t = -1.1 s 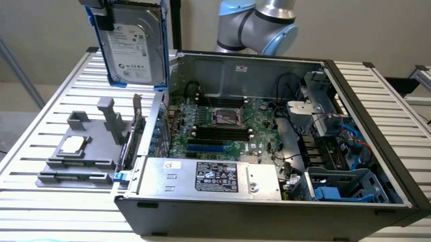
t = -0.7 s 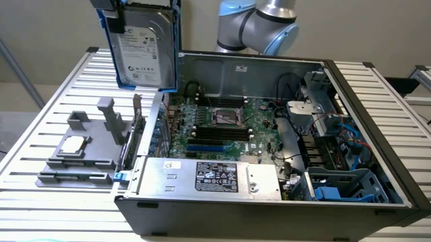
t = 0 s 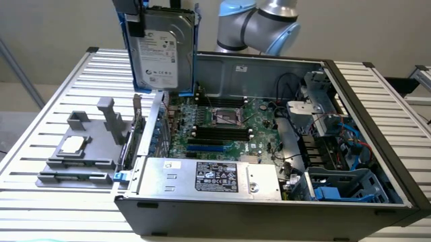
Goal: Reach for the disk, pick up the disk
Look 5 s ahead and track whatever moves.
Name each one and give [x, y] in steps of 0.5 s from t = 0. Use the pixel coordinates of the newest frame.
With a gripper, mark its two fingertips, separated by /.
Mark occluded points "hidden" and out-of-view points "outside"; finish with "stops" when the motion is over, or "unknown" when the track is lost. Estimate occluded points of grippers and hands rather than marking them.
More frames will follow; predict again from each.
hard disk in blue caddy: [162, 51] [176, 54] [190, 56] [205, 59] [220, 63] [235, 65] [250, 68] [264, 71] [278, 76] [292, 81] [306, 85]
black robot gripper: [136, 36]/[139, 30] [151, 39]/[153, 33] [167, 41]/[168, 36] [183, 44]/[184, 38] [198, 47]/[198, 42] [214, 50]/[214, 45] [229, 53]/[228, 48] [243, 56]/[242, 51] [257, 61]/[255, 55] [271, 66]/[269, 60] [285, 71]/[282, 65]

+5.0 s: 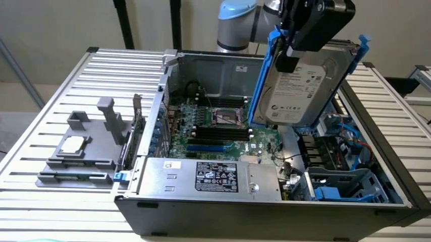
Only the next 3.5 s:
hard disk in blue caddy: [306, 85] [321, 92] [336, 99] [351, 106] [366, 114] [382, 121] [393, 125] [401, 126]
black robot gripper: [285, 71]/[282, 65] [301, 78]/[298, 72] [318, 85]/[314, 79] [335, 92]/[331, 86] [354, 100]/[349, 93] [374, 108]/[369, 101] [389, 112]/[383, 105] [400, 114]/[393, 106]

